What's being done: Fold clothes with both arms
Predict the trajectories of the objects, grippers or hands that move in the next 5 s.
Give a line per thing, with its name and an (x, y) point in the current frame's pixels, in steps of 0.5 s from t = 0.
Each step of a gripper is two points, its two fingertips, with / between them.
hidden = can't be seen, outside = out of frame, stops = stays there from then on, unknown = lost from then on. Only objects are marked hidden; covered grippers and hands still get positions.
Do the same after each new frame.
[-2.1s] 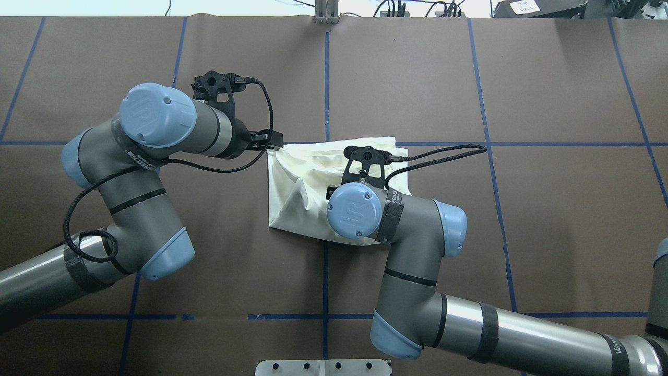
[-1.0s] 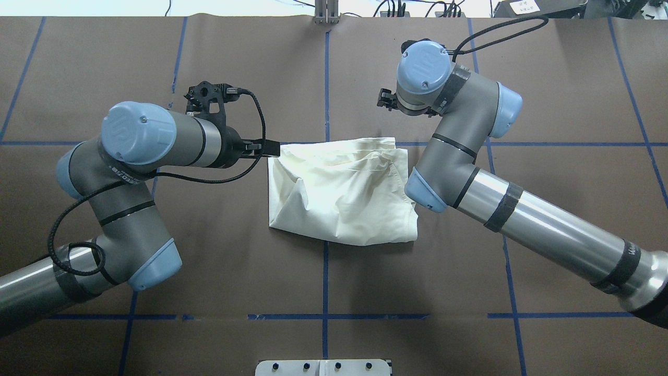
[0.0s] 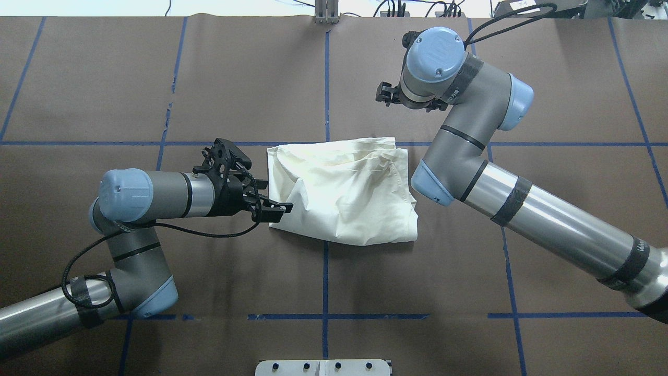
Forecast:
robot's left gripper: (273, 191)/(293, 215) (284, 204)/(301, 229) (296, 223)/(310, 250) (301, 238)/(313, 268) (290, 250)/(298, 279) (265, 250)/(274, 273) (283, 228)/(299, 228) (290, 242)/(308, 237) (290, 250)/(309, 244) (293, 249)/(313, 244) (296, 238)/(326, 230)
robot's right gripper: (390, 104)/(426, 109) (394, 106)/(431, 111) (397, 107)/(433, 112) (398, 107)/(434, 112) (399, 107)/(435, 113) (398, 107)/(435, 113) (397, 107)/(434, 112) (399, 107)/(436, 113) (401, 109)/(438, 114) (401, 109)/(438, 115) (410, 108)/(448, 112)

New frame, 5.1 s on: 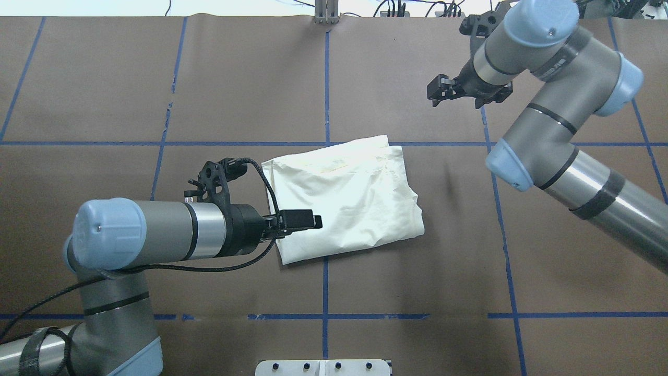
robot's left gripper: (287, 232)/(321, 223) (222, 194)/(265, 193) (121, 138)/(163, 152) outside/(6, 114) outside outside outside outside stops
robot's right gripper: (422, 106)/(461, 109) (492, 94)/(533, 90) (611, 94)/(652, 83) outside outside outside outside outside outside stops

